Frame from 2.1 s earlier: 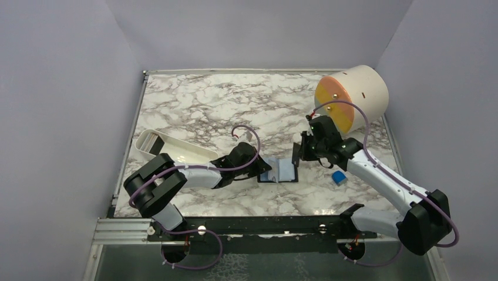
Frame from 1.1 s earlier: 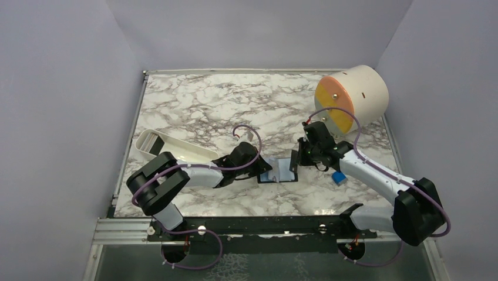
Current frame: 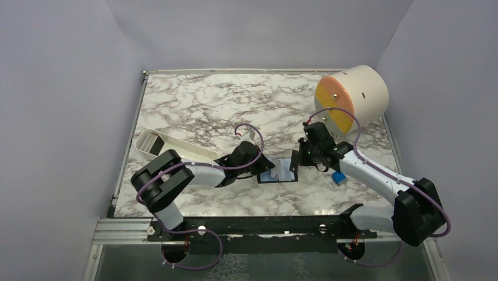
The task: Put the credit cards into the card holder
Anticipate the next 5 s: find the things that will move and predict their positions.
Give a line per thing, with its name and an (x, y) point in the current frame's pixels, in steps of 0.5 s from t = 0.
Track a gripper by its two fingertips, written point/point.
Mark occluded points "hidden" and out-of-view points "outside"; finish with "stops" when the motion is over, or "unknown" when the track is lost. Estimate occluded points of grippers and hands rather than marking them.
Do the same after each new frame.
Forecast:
black credit card: (294, 161) (294, 161) (294, 161) (294, 161) (295, 161) (299, 159) (302, 159) (301, 160) (300, 160) (300, 159) (289, 152)
robot's left gripper: (273, 165)/(273, 165) (273, 165)/(273, 165) (272, 165)/(272, 165) (273, 165)/(273, 165) (275, 167)/(275, 167) (273, 169)/(277, 167) (273, 167)/(279, 165) (273, 167)/(279, 166) (277, 169)/(283, 167) (273, 168)/(281, 167) (273, 158)/(282, 159)
robot's right gripper: (298, 161)/(299, 161) (298, 161)/(299, 161) (297, 161)/(299, 161) (298, 161)/(299, 161) (298, 161)/(299, 161) (300, 159)/(302, 159) (304, 158)/(305, 158) (301, 161)/(302, 161) (297, 164)/(298, 164) (302, 159)/(303, 159) (292, 152)/(293, 152)

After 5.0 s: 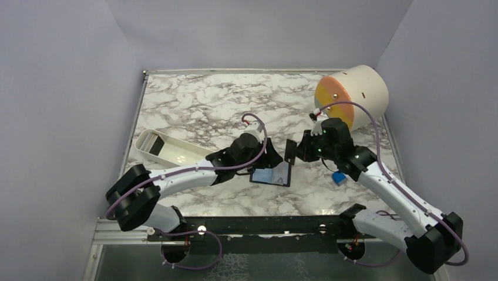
pale grey credit card: (279, 172) (280, 172) (280, 172) (280, 172) (280, 172) (280, 169) (280, 163) (282, 162) (279, 170) (275, 173) (274, 174)
black credit card: (290, 151) (278, 154) (275, 162) (272, 169) (271, 169) (269, 166) (262, 164) (260, 163) (259, 165) (255, 170) (251, 173)
robot's left gripper: (272, 159)/(282, 159) (269, 170)/(277, 173) (262, 167)/(269, 173) (268, 169)/(271, 171) (269, 170)/(269, 170) (266, 167)/(266, 167) (260, 166)/(260, 166) (259, 165)/(259, 165) (259, 167)/(259, 167) (254, 175)/(254, 175) (250, 175)/(250, 175)
robot's right gripper: (293, 152)/(294, 152) (282, 155)/(283, 155) (279, 165)/(279, 165) (277, 170)/(277, 170) (277, 171)/(277, 171) (278, 171)/(278, 170) (280, 166)/(280, 166) (284, 165)/(284, 165) (280, 173)/(281, 173) (278, 176)/(279, 176) (277, 175)/(278, 176)

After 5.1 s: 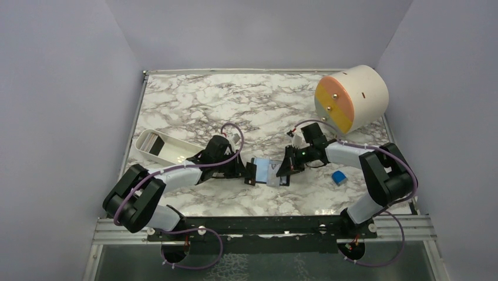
black credit card: (250, 174) (250, 174) (250, 174) (250, 174) (250, 174) (250, 174) (250, 174) (251, 174) (249, 167) stops
robot's right gripper: (277, 174)/(278, 175) (277, 172)/(278, 172) (278, 169)/(279, 169) (277, 169)/(277, 169) (275, 169)/(276, 169) (275, 171)/(276, 171) (275, 170)/(275, 170) (274, 170)/(274, 170) (273, 168)/(275, 169) stops

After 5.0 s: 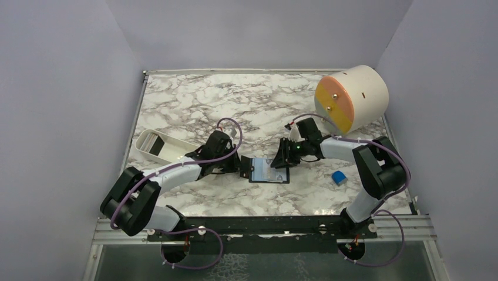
robot's right gripper: (271, 166)/(276, 167) (268, 167)/(272, 168) (269, 166)/(276, 167) (267, 167)/(273, 168) (266, 168)/(270, 169) (266, 166)/(275, 167) (256, 168)/(270, 166) (254, 171)/(270, 168) (255, 172)/(270, 168) (256, 171)/(271, 167) (259, 169)/(273, 166)

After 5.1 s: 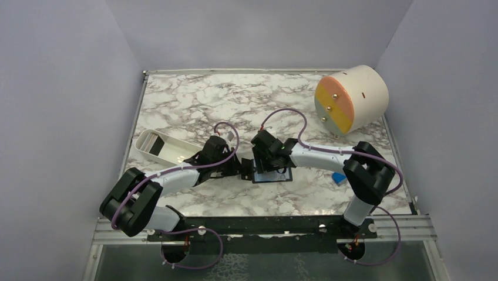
black credit card: (247, 169) (247, 169) (247, 169) (247, 169) (247, 170) (245, 171) (251, 170) (257, 169) (259, 170) stops
robot's left gripper: (246, 171)/(246, 171) (246, 171)/(246, 171) (246, 171)/(246, 171) (245, 171)/(245, 171) (245, 171)/(245, 171) (245, 172)/(245, 172) (251, 165)/(251, 165) (258, 169)/(258, 169) (260, 172)/(260, 172) stops
robot's right gripper: (260, 169)/(274, 166) (263, 166)/(277, 163) (268, 165)/(280, 163) (272, 165)/(282, 163) (277, 167)/(286, 165) (282, 165)/(290, 163) (285, 167)/(292, 166) (282, 170)/(286, 169) stops

